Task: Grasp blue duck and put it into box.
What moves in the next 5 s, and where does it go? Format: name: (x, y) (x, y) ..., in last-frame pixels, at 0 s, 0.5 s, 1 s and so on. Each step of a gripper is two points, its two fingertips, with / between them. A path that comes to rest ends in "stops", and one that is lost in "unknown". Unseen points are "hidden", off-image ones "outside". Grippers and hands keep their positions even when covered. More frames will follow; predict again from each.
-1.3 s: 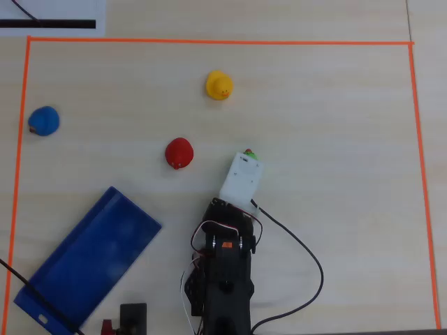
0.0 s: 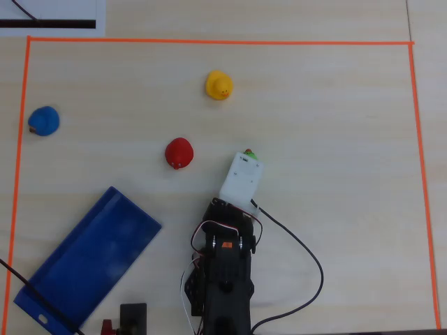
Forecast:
gripper: (226, 207)/(226, 207) (226, 207)/(226, 207) (226, 207)/(226, 207) (226, 207)/(223, 206) (223, 198)/(201, 192) (129, 143)/(86, 137) (69, 152)/(26, 152) (50, 119)/(6, 121) (44, 116)/(2, 118) (58, 114)/(20, 114) (58, 118)/(23, 118)

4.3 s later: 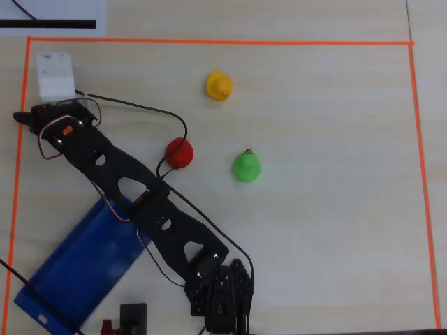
blue rubber duck: hidden hidden (46, 120) (53, 107) (86, 121) (124, 169) hidden hidden (110, 253) stops
gripper: (57, 112)/(17, 112) (59, 115)/(21, 115) (56, 123)/(39, 123) (66, 119)/(57, 118) (99, 124)/(90, 123) (145, 212)/(137, 211) (130, 232)/(122, 233) (115, 246)/(106, 249) (114, 218)/(72, 223) (208, 134)/(208, 134) (225, 190)/(225, 190)

